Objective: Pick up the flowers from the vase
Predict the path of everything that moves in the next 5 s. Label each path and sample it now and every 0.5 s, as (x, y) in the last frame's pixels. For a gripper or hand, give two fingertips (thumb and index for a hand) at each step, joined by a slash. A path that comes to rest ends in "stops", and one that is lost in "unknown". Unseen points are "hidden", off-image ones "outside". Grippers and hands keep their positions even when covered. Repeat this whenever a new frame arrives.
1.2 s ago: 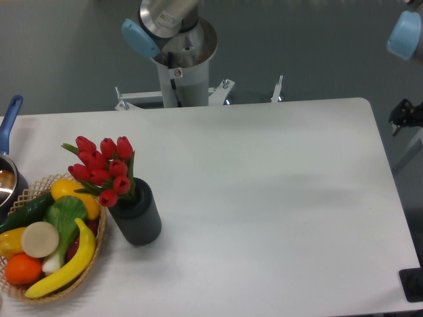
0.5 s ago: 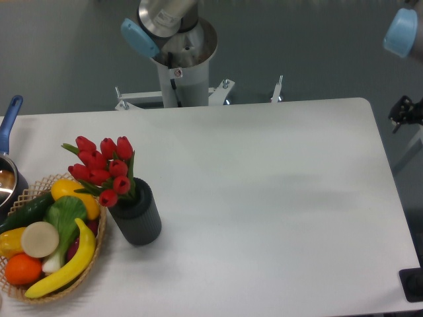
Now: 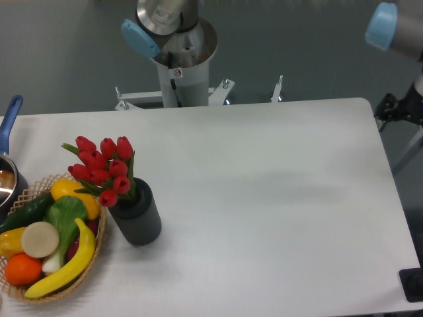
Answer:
red tulip bouquet: (108, 174) (108, 174) (108, 174) (108, 174) (108, 174) (108, 174) (108, 174) (108, 174) (100, 170) (97, 175) (106, 180)
gripper: (422, 140)/(384, 127) (383, 151)/(343, 142) (351, 157)/(310, 144) (324, 150)/(283, 135) (245, 168)/(210, 145) (192, 166)/(162, 138) (158, 175)/(134, 144) (141, 186)/(121, 153) (113, 189)/(102, 166) (111, 188)/(106, 179) (122, 191)/(118, 183)

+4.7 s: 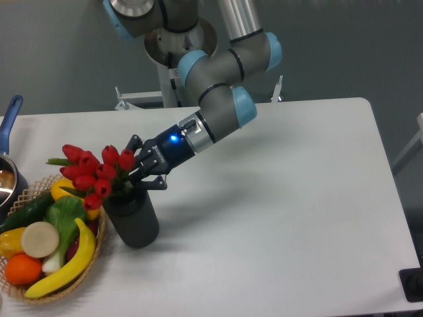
red tulip bouquet: (98, 178) (110, 181) (110, 173) (107, 160) (102, 143) (107, 132) (137, 121) (218, 140) (281, 181) (303, 199) (306, 205)
dark grey ribbed vase: (131, 213) (133, 205) (136, 206) (138, 206) (137, 205) (137, 205) (137, 205) (137, 205) (137, 205) (137, 219) (136, 237)
human hand: outside outside outside outside outside outside outside outside (121, 248)/(166, 221) (122, 254)/(164, 225) (122, 262)/(161, 230)
gripper: (114, 188)/(110, 180) (125, 192)/(120, 184) (128, 189)/(123, 181) (124, 174)/(119, 165) (113, 156)/(107, 146) (127, 152)/(120, 142) (141, 137)/(132, 127) (230, 142)/(219, 134) (300, 183)/(289, 180) (328, 190)/(317, 187) (319, 194)/(309, 191)

